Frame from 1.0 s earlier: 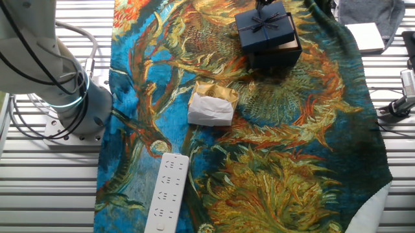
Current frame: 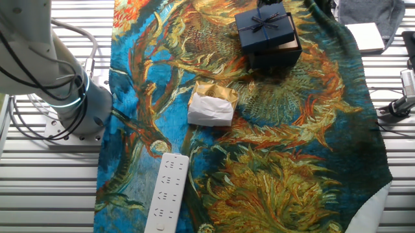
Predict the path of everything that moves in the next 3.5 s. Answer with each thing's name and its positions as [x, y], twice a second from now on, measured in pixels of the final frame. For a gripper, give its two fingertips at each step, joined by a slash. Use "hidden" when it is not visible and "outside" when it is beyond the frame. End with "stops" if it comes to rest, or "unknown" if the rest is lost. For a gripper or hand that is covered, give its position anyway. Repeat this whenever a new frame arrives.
gripper: [260, 7]/[260, 7] outside stops

